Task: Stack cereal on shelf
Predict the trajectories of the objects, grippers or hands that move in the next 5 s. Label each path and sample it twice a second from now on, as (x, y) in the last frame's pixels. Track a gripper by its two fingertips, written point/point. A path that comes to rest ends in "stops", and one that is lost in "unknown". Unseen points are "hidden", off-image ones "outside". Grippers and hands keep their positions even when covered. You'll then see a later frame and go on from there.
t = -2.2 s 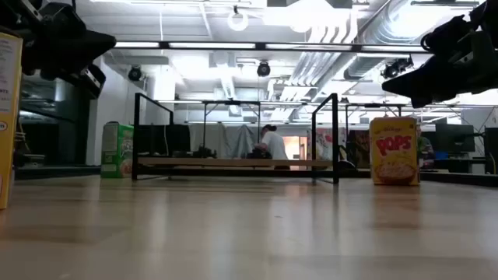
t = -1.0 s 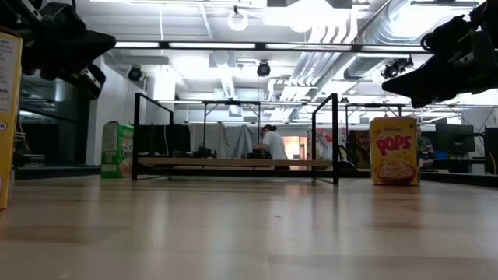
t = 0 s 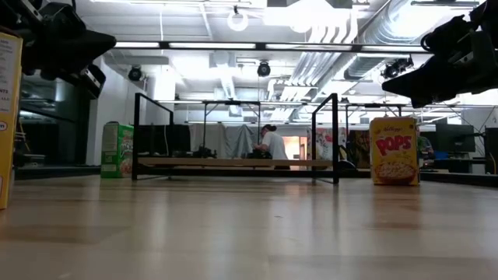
robot's right gripper: (383, 88)/(383, 88) (383, 88)/(383, 88) (383, 88)/(383, 88) (383, 88)/(383, 88) (383, 88)/(383, 88) (383, 88)/(383, 88) (383, 88)/(382, 88) (383, 88)/(382, 88) (393, 5)/(393, 6) (369, 47)/(371, 52) (379, 100)/(387, 103)

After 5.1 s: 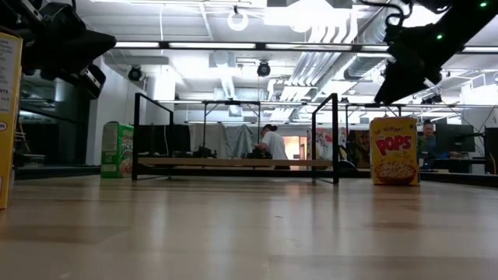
yellow Corn Pops cereal box: (395, 151) (395, 151) (396, 151) (396, 151) (396, 151) (396, 151) (397, 151) (400, 149) (395, 124) (332, 69) (285, 78)
robot's right gripper: (375, 104)/(383, 105) (376, 121)/(383, 120) (366, 108)/(371, 108) (384, 107)/(388, 109) (384, 110)/(388, 111) (384, 122)/(388, 122) (394, 137)/(394, 136) (400, 136)/(400, 136) (404, 112)/(403, 116) (318, 27)/(318, 32) (289, 74)/(290, 75)

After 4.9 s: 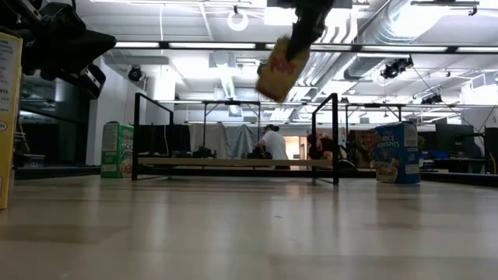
yellow Corn Pops cereal box: (282, 69) (295, 112) (298, 125) (300, 131) (299, 135) (296, 135) stops
robot's left gripper: (115, 44)/(115, 44) (115, 44)/(115, 44) (115, 44)/(115, 44) (115, 44)/(115, 44) (115, 44)/(115, 44) (115, 44)/(115, 44) (115, 44)/(115, 44) (115, 44)/(115, 44) (115, 44)/(115, 44) (115, 44)/(115, 44) (118, 1)/outside
robot's right gripper: (288, 62)/(289, 63) (297, 110)/(297, 109) (300, 117)/(300, 116) (301, 122)/(301, 121) (299, 124)/(300, 123) (300, 122)/(300, 122) (301, 111)/(302, 110) (291, 67)/(292, 77) (334, 36)/(332, 51) outside/(335, 11) outside/(339, 5)

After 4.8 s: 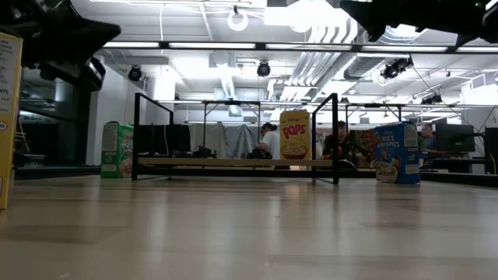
robot's left gripper: (120, 31)/(120, 31) outside outside outside outside outside (38, 19)/outside (40, 43)/outside (41, 85)/outside (41, 82)/outside (38, 84)/outside
robot's right gripper: outside/(339, 4) outside/(336, 10) (334, 10)/(329, 26) (334, 13)/(329, 29) (332, 25)/(329, 42) (332, 25)/(329, 42) (332, 31)/(329, 47) (333, 33)/(329, 49) (333, 39)/(330, 54) stops

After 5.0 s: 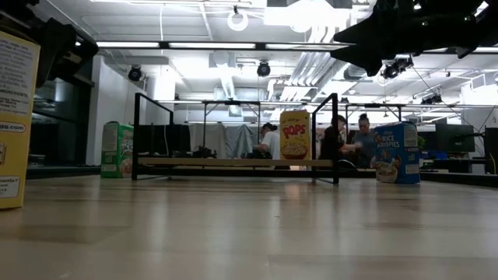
yellow Corn Pops cereal box: (14, 119) (15, 119) (37, 102) (59, 85) (96, 71) (193, 71) (274, 75) (285, 96) (296, 118) (297, 126) (295, 130)
robot's left gripper: (38, 84)/outside (43, 75)/outside (37, 89)/outside (22, 85)/outside (144, 22)/(127, 11) (240, 35)/(241, 33) (273, 61)/(276, 61) (288, 99)/(291, 100) (298, 105)/(300, 106) (295, 108)/(297, 108) (296, 113)/(299, 114)

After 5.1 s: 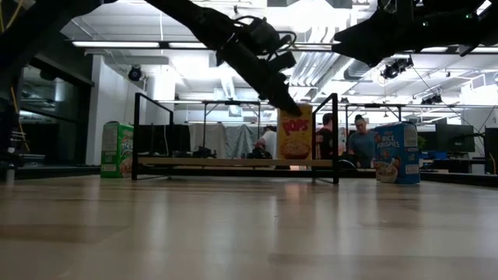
robot's left gripper: (295, 114)/(298, 115) (285, 79)/(289, 79) (275, 108)/(276, 107) (277, 130)/(277, 130) (280, 132)/(280, 132) (262, 108)/(262, 108) (224, 45)/(224, 45) (219, 46)/(219, 46) stops
robot's right gripper: (333, 38)/(331, 49) (333, 38)/(331, 49) (334, 39)/(331, 50) (333, 39)/(331, 50) (333, 39)/(331, 50) (330, 51)/(334, 62) (308, 72)/(309, 72) (301, 98)/(301, 98) (306, 113)/(306, 113) (310, 112)/(310, 112) (282, 86)/(282, 86)

